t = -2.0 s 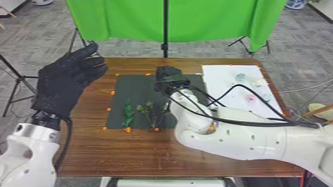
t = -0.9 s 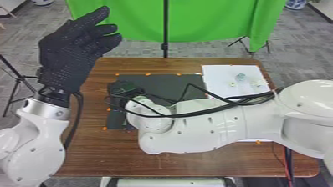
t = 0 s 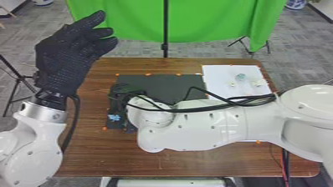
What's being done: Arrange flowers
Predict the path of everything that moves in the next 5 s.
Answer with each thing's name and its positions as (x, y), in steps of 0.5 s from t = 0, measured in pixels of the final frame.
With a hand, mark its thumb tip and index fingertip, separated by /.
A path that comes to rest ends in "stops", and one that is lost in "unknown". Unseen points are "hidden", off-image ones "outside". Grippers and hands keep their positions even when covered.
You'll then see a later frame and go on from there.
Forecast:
left hand: (100, 54)/(117, 41) (81, 61)/(97, 47) (66, 71)/(81, 58) (68, 91)/(82, 79) (71, 92)/(85, 79) (74, 91)/(88, 79) (77, 91)/(91, 78) (79, 91)/(93, 78) (82, 86)/(96, 73) (95, 74)/(110, 62) (99, 68)/(114, 55)
right hand: (119, 117)/(113, 114) (118, 116)/(108, 113) (133, 112)/(122, 104) (202, 100)/(199, 72) (225, 112)/(228, 91) (234, 108)/(236, 93) (243, 105)/(244, 96) (242, 100)/(242, 95) (208, 89)/(206, 85) (150, 83)/(147, 78) (134, 93)/(130, 89)

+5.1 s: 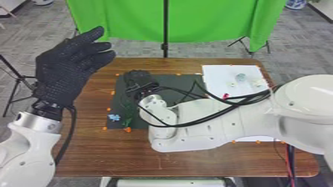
left hand: (99, 66)/(114, 54) (99, 64)/(114, 52) (101, 64)/(117, 52) (101, 65)/(117, 52) (95, 71)/(110, 59) (86, 81)/(100, 68) (76, 90)/(90, 77) (77, 93)/(91, 80) (80, 93)/(94, 81) stops
right hand: (132, 95)/(129, 91) (131, 102)/(127, 99) (131, 104)/(127, 101) (132, 105)/(127, 100) (154, 104)/(150, 94) (190, 103)/(187, 86) (225, 101)/(225, 77) (241, 108)/(243, 86) (252, 114)/(254, 97) (260, 108)/(261, 98) (261, 103)/(259, 98)

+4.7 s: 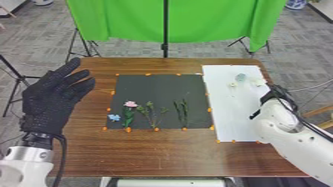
pale blue flower: hidden hidden hidden hidden (140, 99) (142, 103) (143, 105) (144, 104) (146, 102) stops
left hand: (81, 93)/(94, 81) (81, 92)/(94, 80) (82, 92)/(95, 79) (87, 81)/(101, 68) (92, 70)/(106, 57) (94, 71)/(108, 59) (95, 73)/(110, 61) (93, 76)/(107, 64) (86, 83)/(100, 70) (85, 85)/(99, 73) (86, 86)/(100, 74)
right hand: (263, 105)/(263, 99) (254, 101)/(251, 96) (222, 92)/(219, 87) (182, 96)/(178, 91) (143, 100)/(138, 96) (144, 105)/(140, 100) (146, 106)/(140, 102) (149, 105)/(141, 97) (165, 100)/(153, 85) (210, 96)/(204, 79) (229, 92)/(226, 79)

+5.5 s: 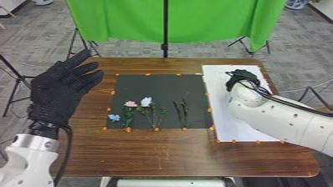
small cream daisy: hidden hidden (187, 76) (164, 90) (160, 99) hidden hidden (157, 110) stops
left hand: (88, 86)/(102, 74) (88, 84)/(102, 72) (87, 81)/(101, 69) (89, 79)/(103, 67) (90, 79)/(104, 67) (91, 80)/(105, 68) (91, 82)/(105, 70) (88, 87)/(102, 75) stops
right hand: (231, 90)/(229, 85) (219, 86)/(217, 81) (191, 79)/(188, 74) (167, 92)/(164, 88) (162, 104)/(158, 100) (161, 109)/(157, 105) (162, 110)/(157, 105) (172, 102)/(164, 95) (210, 96)/(203, 74) (241, 98)/(243, 82) (256, 95)/(254, 87)

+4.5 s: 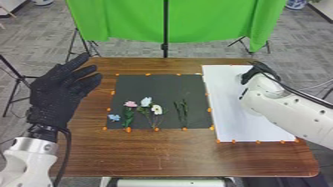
large white flower: hidden hidden hidden hidden hidden hidden hidden (208, 75) (183, 85) (175, 94) (176, 96)
right hand: (241, 98)/(243, 82) (256, 95)/(254, 87) (257, 91)/(255, 84) (258, 87)/(255, 82) (258, 86)/(256, 81) (258, 89)/(256, 84) (243, 86)/(240, 81) (216, 78)/(213, 73) (186, 87)/(182, 82) (179, 96)/(174, 91) (179, 98)/(175, 93)

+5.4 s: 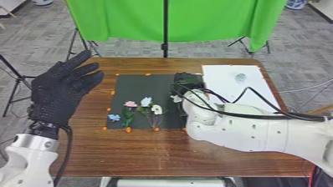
round teal flower: (240, 78) (240, 78) (240, 78) (240, 78) hidden hidden hidden hidden hidden hidden (199, 83)
right hand: (180, 98)/(175, 93) (180, 98)/(174, 93) (181, 98)/(172, 89) (187, 95)/(175, 82) (211, 94)/(202, 82) (235, 93)/(229, 82) (240, 96)/(237, 85) (240, 91)/(237, 84) (237, 84)/(234, 80) (219, 84)/(215, 79) (202, 85)/(198, 80)

